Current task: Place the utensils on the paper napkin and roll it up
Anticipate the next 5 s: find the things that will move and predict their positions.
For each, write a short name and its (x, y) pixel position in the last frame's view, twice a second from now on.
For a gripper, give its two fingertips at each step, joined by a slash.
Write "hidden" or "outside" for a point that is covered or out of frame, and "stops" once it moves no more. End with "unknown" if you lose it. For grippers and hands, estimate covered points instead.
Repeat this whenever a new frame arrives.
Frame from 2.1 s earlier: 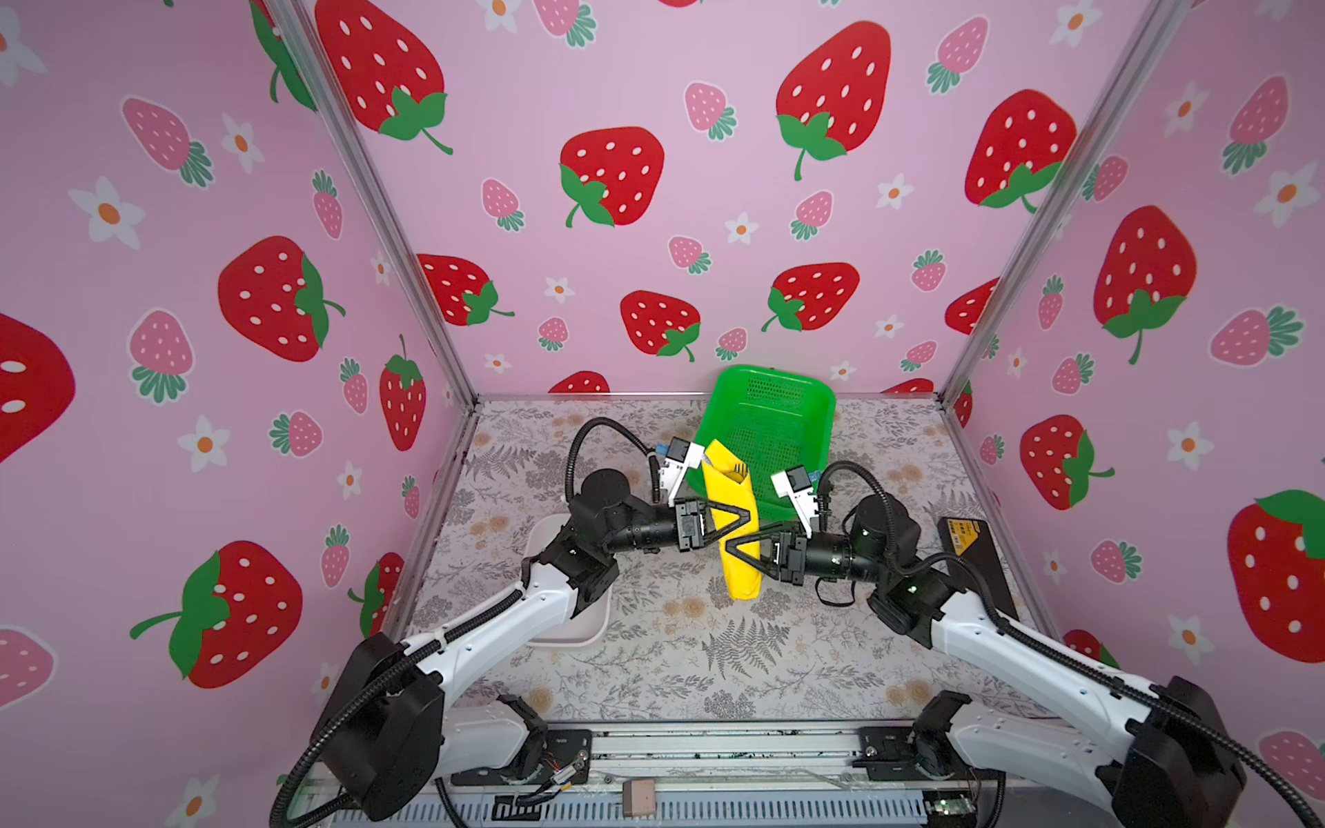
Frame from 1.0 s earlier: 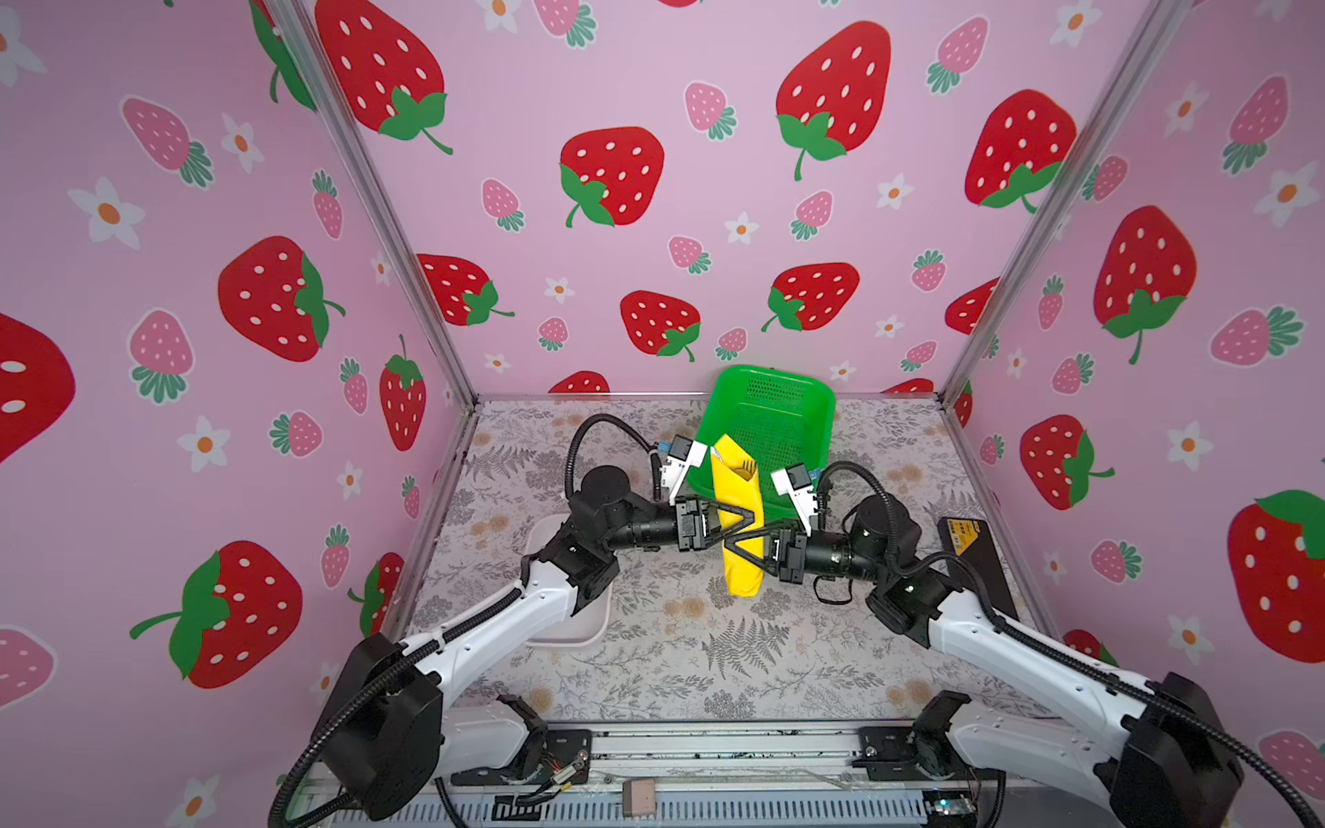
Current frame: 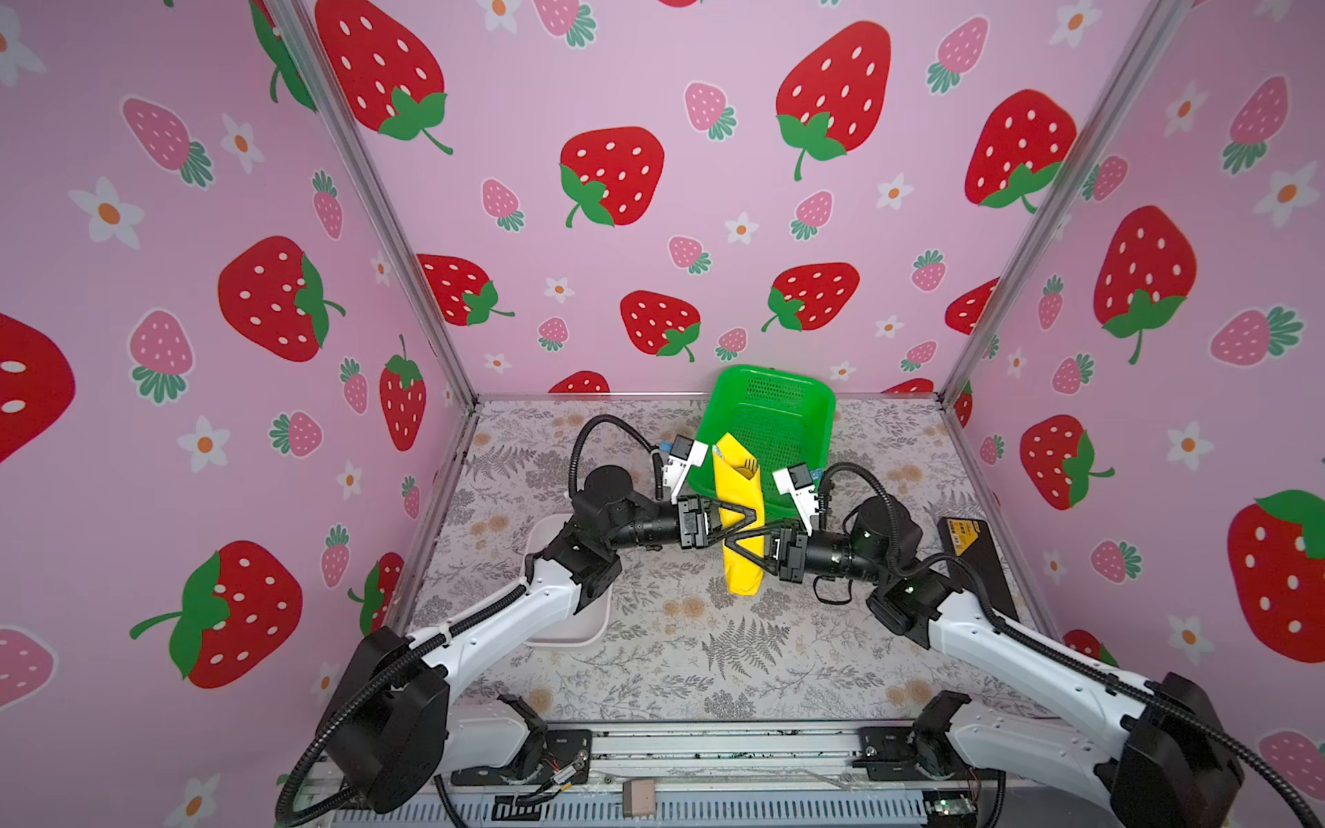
right gripper: (725, 540)/(731, 544) (725, 540)/(731, 544) (725, 540)/(731, 544) (729, 559)/(739, 546) (735, 576)/(748, 559) (735, 585)/(749, 566) (736, 589)/(751, 570) (743, 587)/(755, 571) (748, 580)/(758, 565) (751, 569)/(758, 561) (756, 564)/(762, 559)

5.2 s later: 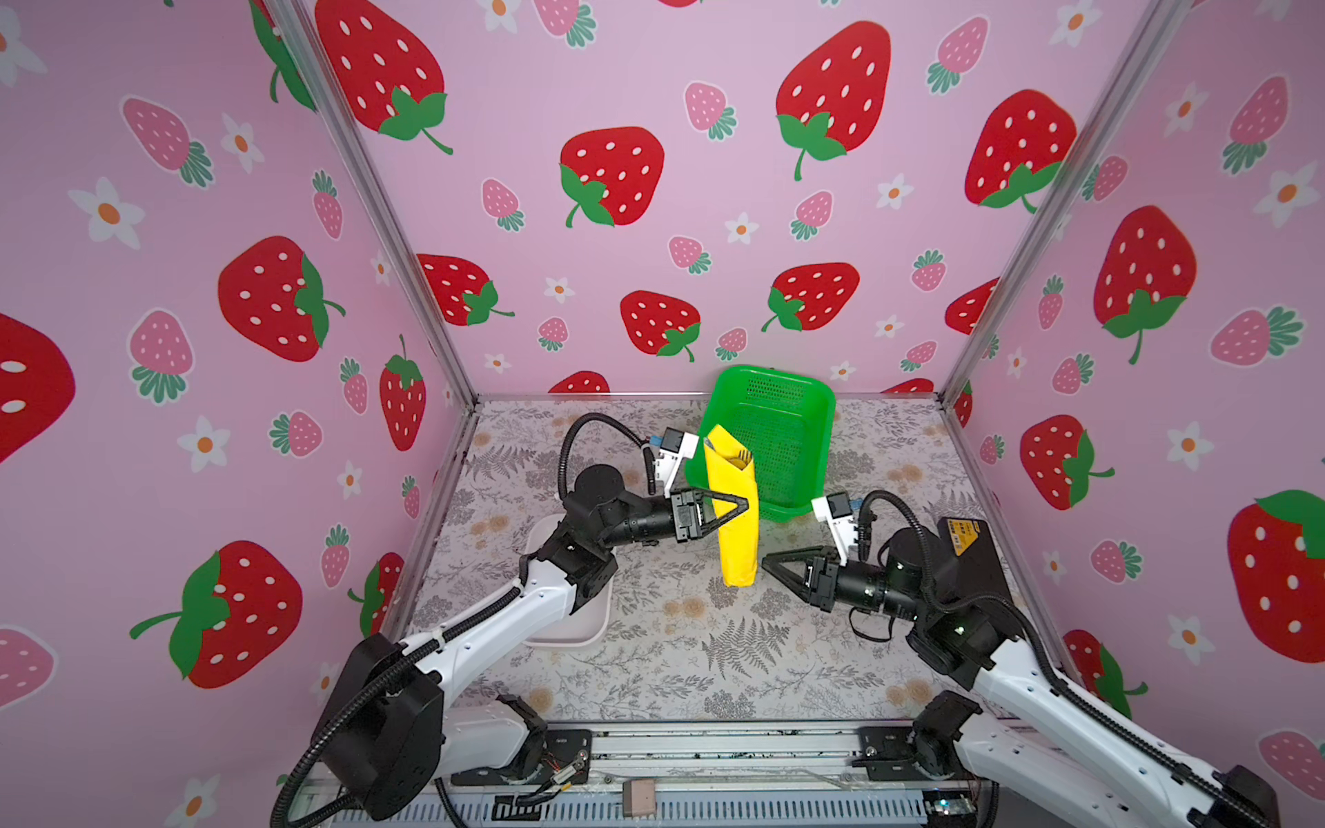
yellow napkin roll with utensils: (735, 503) (734, 503) (733, 503) (733, 504) (735, 505) (725, 501) (718, 498) (722, 504) (741, 499) (769, 497) (793, 507)
green plastic basket: (764, 441) (764, 441) (764, 441) (764, 441) (764, 441) (764, 441) (764, 441) (764, 441) (773, 466) (781, 491) (781, 495)
left gripper: (747, 503)/(743, 507) (747, 503)/(743, 507) (747, 503)/(743, 507) (747, 503)/(743, 507) (747, 503)/(743, 507) (737, 498)/(733, 503) (731, 496)/(727, 500) (736, 501)/(731, 505) (754, 498)/(749, 502) (782, 497)/(777, 501) (806, 505)/(800, 509)
right gripper: (760, 563)/(764, 559) (753, 566)/(762, 554) (744, 571)/(756, 557) (739, 572)/(753, 554) (729, 568)/(745, 553) (768, 534)/(782, 540) (811, 505)/(822, 524) (807, 496)/(816, 509) (798, 524)/(807, 536) (805, 545)/(815, 560) (825, 537)/(834, 558)

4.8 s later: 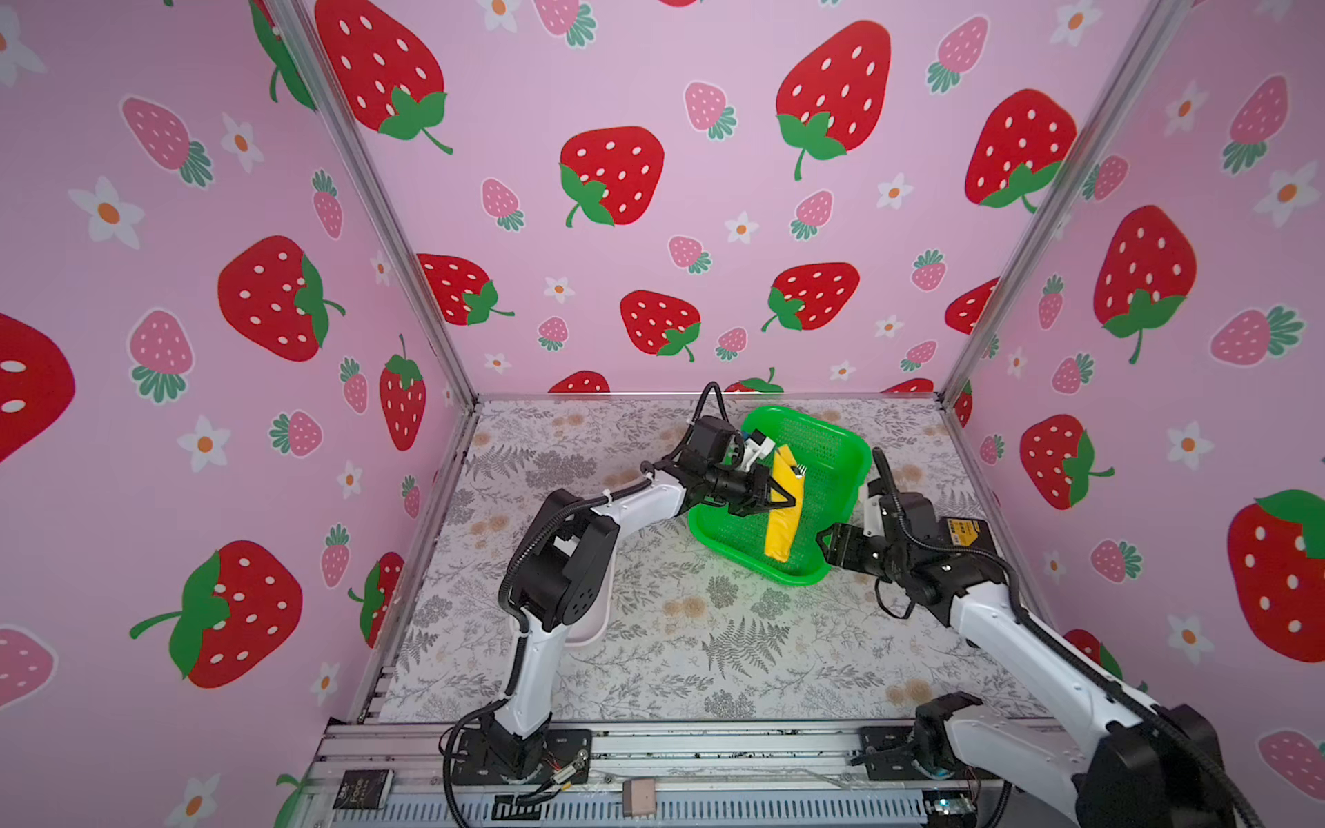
yellow napkin roll with utensils: (785, 503) (803, 511) (807, 523) stops
left gripper: (797, 501)/(791, 505) (816, 509)/(809, 513) (820, 523)/(814, 526) (823, 532)/(817, 533) (825, 534)/(819, 534) (828, 534)/(821, 533) (834, 534)/(824, 532) (837, 533)/(824, 529) stops
right gripper: (816, 536)/(826, 555) (836, 538)/(843, 561) stops

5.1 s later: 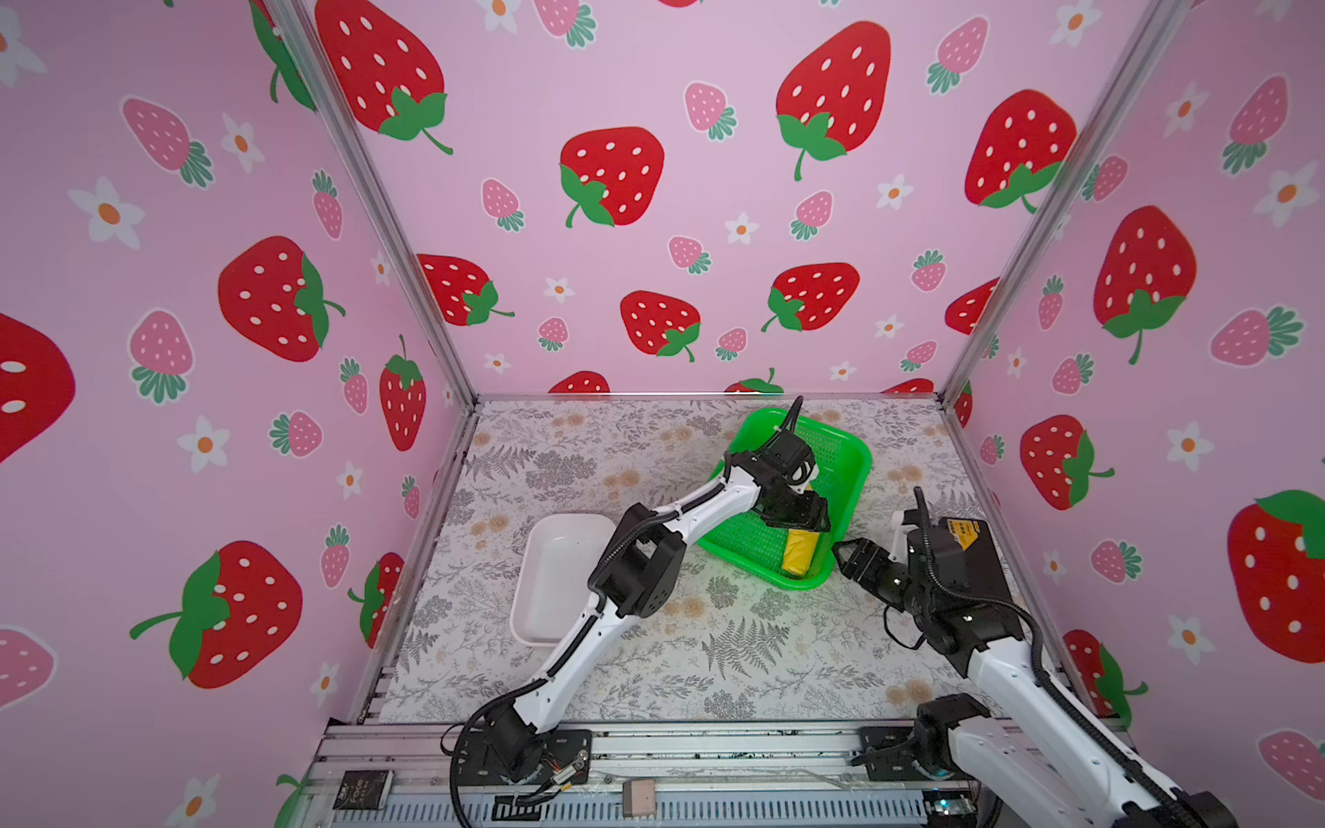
left gripper: (830, 530)/(816, 522) (818, 525)/(813, 511) (807, 527)/(806, 510) (807, 529)/(802, 513) (782, 526)/(779, 505) (701, 514)/(707, 482) (595, 523)/(580, 498) (571, 524)/(550, 501) (574, 505)/(538, 498) stops
right gripper: (832, 546)/(841, 571) (832, 546)/(841, 570) (831, 547)/(840, 570) (829, 548)/(839, 571) (844, 547)/(855, 559) (880, 543)/(900, 522) (876, 538)/(905, 525) (868, 521)/(901, 514) (879, 500)/(917, 499) stops

